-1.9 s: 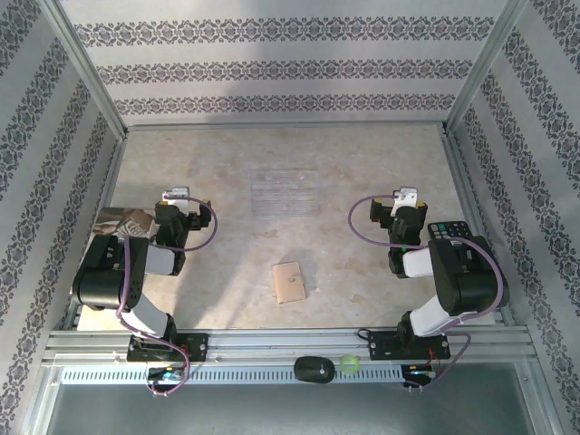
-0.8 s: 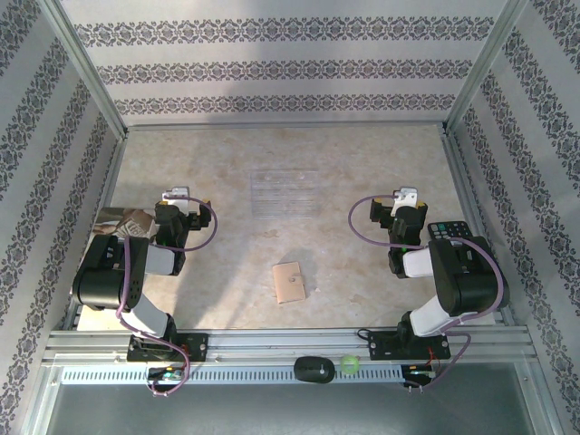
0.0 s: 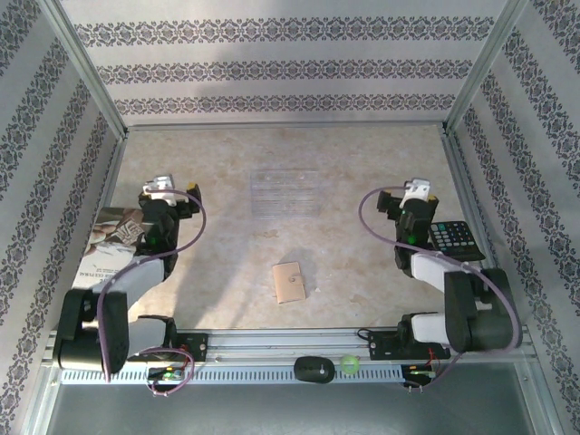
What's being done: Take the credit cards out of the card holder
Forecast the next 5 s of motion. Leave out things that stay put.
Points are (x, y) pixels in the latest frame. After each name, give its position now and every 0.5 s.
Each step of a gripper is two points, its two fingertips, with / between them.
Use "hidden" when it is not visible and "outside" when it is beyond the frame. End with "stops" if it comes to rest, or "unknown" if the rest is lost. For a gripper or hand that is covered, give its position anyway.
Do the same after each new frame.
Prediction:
beige card holder: (289, 282) (289, 282) (289, 282) (289, 282) (289, 282) (285, 282) (284, 275) (292, 238) (280, 221) (274, 218) (269, 219)
robot's left gripper: (148, 187)/(181, 179) (130, 210)/(141, 185) (174, 187)/(183, 171) (249, 227)/(264, 221) (253, 258)/(266, 254) (256, 263)/(267, 259) (258, 258)/(271, 255) (262, 237)/(274, 237) (266, 223)/(276, 225) (269, 221)/(269, 221) (262, 225)/(263, 225)
robot's right gripper: (389, 188)/(421, 193) (390, 182)/(411, 201) (319, 214)/(342, 222) (295, 258)/(314, 258) (288, 274)/(304, 273) (285, 272)/(290, 272) (287, 261)/(287, 261) (294, 225)/(294, 225) (286, 210)/(286, 210) (283, 207)/(283, 208) (285, 214)/(298, 216)

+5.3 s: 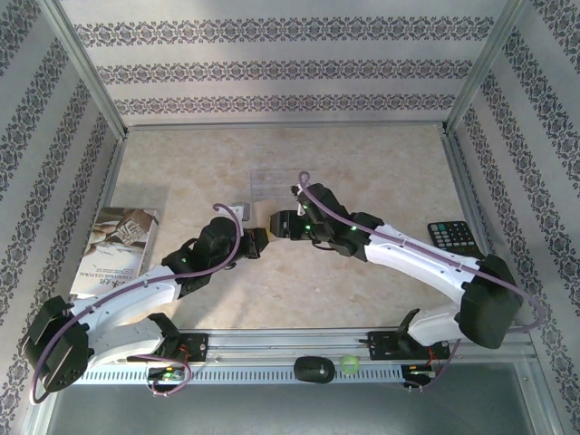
beige card holder: (267, 222) (267, 222) (267, 222) (267, 223) (266, 224) (270, 230) (274, 236) (279, 244) (285, 255) (295, 260) (296, 260)
robot's left gripper: (261, 223)/(263, 223) (261, 224)/(263, 224) (259, 225)/(261, 225) (259, 226)/(261, 226) (259, 228)/(261, 227) (263, 226)/(265, 226) (264, 228)/(265, 228) (268, 259)/(278, 258) (260, 253)/(274, 251) (253, 251)/(268, 250) (253, 253)/(269, 252)
robot's right gripper: (270, 224)/(284, 224) (264, 221)/(277, 221) (267, 221)/(271, 221) (271, 223)/(272, 223) (298, 224)/(312, 223) (287, 222)/(300, 221) (292, 223)/(292, 223) (298, 249)/(299, 249) (287, 252)/(287, 252) (325, 261)/(325, 261) (329, 255)/(345, 259)

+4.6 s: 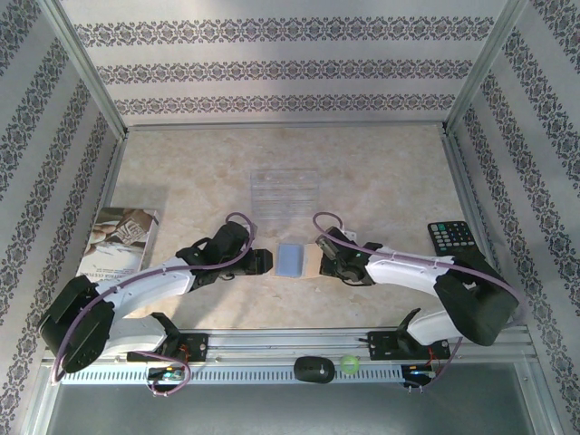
robot's left gripper: (253, 252)/(268, 251) (253, 253)/(269, 252) (251, 248)/(267, 247) (244, 247)/(260, 246) (224, 247)/(248, 244) (219, 247)/(246, 244) (221, 249)/(246, 246) (243, 252)/(256, 251) (258, 243)/(269, 242) (256, 249)/(268, 248) (260, 248)/(269, 247)
robot's right gripper: (328, 265)/(329, 265) (330, 247)/(346, 250) (305, 252)/(311, 252) (309, 250)/(316, 249) (271, 260)/(292, 251) (270, 265)/(291, 255) (272, 267)/(288, 259) (277, 262)/(285, 259) (277, 262)/(286, 260) (277, 262)/(287, 260) (286, 261)/(302, 259)

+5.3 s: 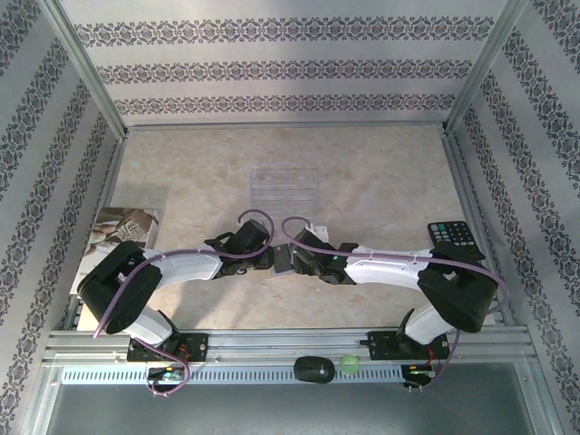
robot's left gripper: (258, 248)/(269, 247) (251, 245)/(267, 244) (256, 250)/(274, 252) (252, 252)/(272, 253) (243, 253)/(266, 254) (244, 255)/(266, 257) (257, 251)/(277, 256) (261, 252)/(279, 257) (263, 254)/(275, 257) stops
robot's right gripper: (298, 261)/(314, 260) (323, 239)/(335, 240) (297, 242)/(301, 242) (295, 233)/(295, 233) (297, 238)/(297, 238) (296, 242)/(302, 241) (293, 261)/(297, 261) (296, 259)/(299, 259) (285, 262)/(289, 262) (283, 264)/(286, 265) (283, 266)/(287, 267)

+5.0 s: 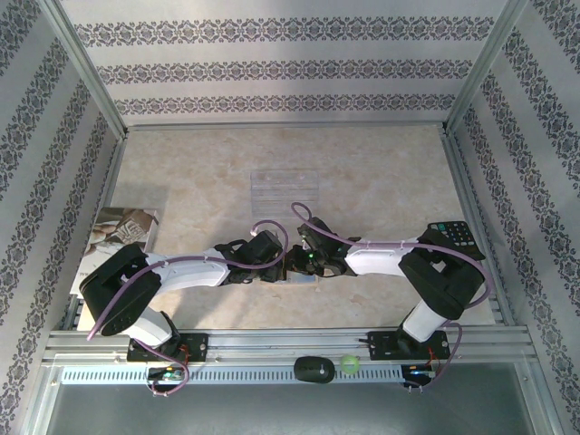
black credit card: (277, 266) (277, 266) (279, 266) (282, 266) (282, 266) (282, 266) (283, 265) (292, 263) (303, 255) (296, 233) (279, 203)
robot's left gripper: (264, 257)/(277, 259) (262, 257)/(277, 259) (257, 253)/(274, 255) (255, 256)/(272, 258) (255, 257)/(271, 259) (255, 258)/(271, 260) (256, 259)/(271, 260) (256, 259)/(271, 260) (250, 257)/(272, 260) (245, 244)/(270, 247) (217, 237)/(250, 239)
robot's right gripper: (283, 266)/(287, 267) (282, 267)/(285, 268) (285, 266)/(288, 266) (287, 261)/(295, 261) (283, 266)/(290, 267) (282, 268)/(288, 268) (286, 266)/(286, 266) (297, 262)/(297, 262) (310, 256)/(311, 256) (301, 237)/(301, 237) (280, 195)/(280, 195)

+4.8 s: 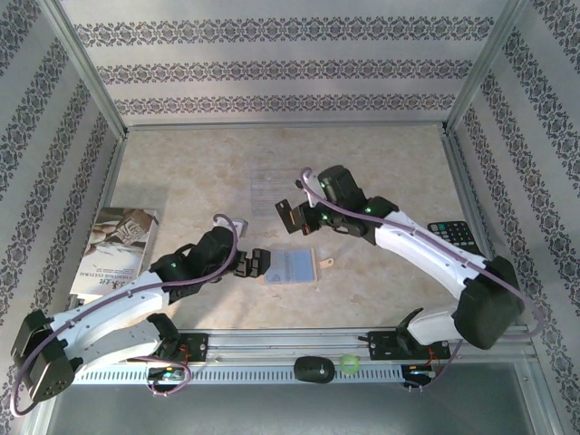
black credit card: (287, 216) (269, 188) (269, 189) (268, 190) (267, 191) (266, 193) stops
robot's left gripper: (231, 241)/(262, 245) (199, 232)/(233, 231) (182, 232)/(218, 228) (179, 233)/(215, 228) (180, 233)/(216, 229) (180, 234)/(216, 230) (181, 236)/(216, 232) (182, 237)/(217, 233) (184, 236)/(219, 232) (199, 241)/(228, 236) (207, 244)/(234, 240)
robot's right gripper: (290, 215)/(291, 215) (271, 186)/(271, 186) (265, 188)/(265, 187) (268, 190)/(268, 190) (267, 188)/(267, 188) (266, 188)/(266, 188) (267, 195)/(267, 195) (265, 196)/(266, 186) (253, 176)/(257, 167) (265, 204)/(275, 199) (259, 268)/(270, 259)

